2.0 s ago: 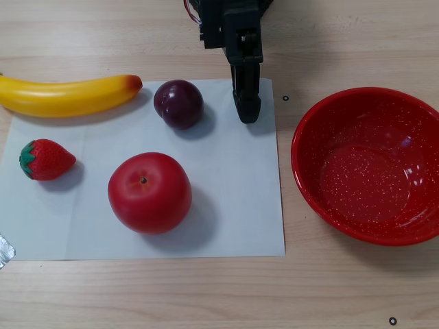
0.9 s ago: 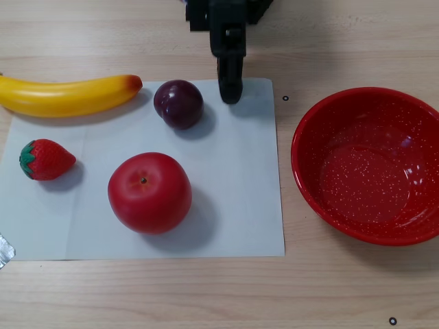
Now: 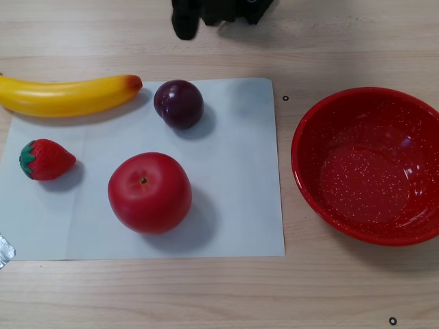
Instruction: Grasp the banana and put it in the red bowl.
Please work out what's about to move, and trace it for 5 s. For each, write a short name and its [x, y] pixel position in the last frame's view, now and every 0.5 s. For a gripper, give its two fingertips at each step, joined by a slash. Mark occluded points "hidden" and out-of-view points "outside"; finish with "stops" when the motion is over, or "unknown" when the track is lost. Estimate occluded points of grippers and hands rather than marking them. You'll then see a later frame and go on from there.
yellow banana: [67, 97] [67, 97] [67, 97] [67, 97] [67, 97] [67, 97] [67, 97] [67, 98] [67, 83] [60, 58] [70, 64]
black robot gripper: [185, 38]/[186, 34] [125, 33]/[126, 29] [87, 40]/[89, 36] [67, 68]/[77, 39] [48, 96]/[65, 43] [44, 117]/[63, 55] [51, 134]/[67, 73] [55, 131]/[68, 83] [63, 116]/[72, 71] [54, 92]/[61, 42] [80, 102]/[80, 47]

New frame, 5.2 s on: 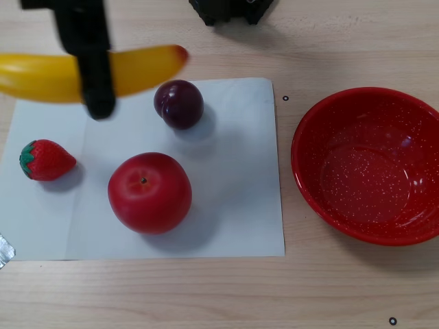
yellow banana: [79, 75] [183, 97] [287, 119] [370, 143] [370, 155] [389, 146] stops
black robot gripper: [102, 115]/[97, 58] [215, 128]/[193, 79] [328, 142]/[288, 100] [419, 155]/[363, 121] [420, 147]/[371, 123] [396, 108]/[372, 96] [352, 53]/[342, 48] [292, 37]/[287, 34] [254, 94]/[252, 89] [248, 127]/[246, 120] [248, 138]/[246, 131]

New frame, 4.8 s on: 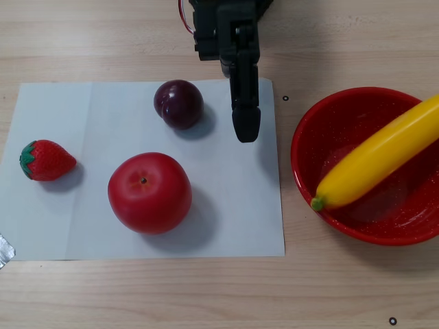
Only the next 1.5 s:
black robot gripper: [248, 141]/[246, 134] [248, 134]/[246, 128] [249, 127]/[247, 121] [249, 121]/[247, 117]

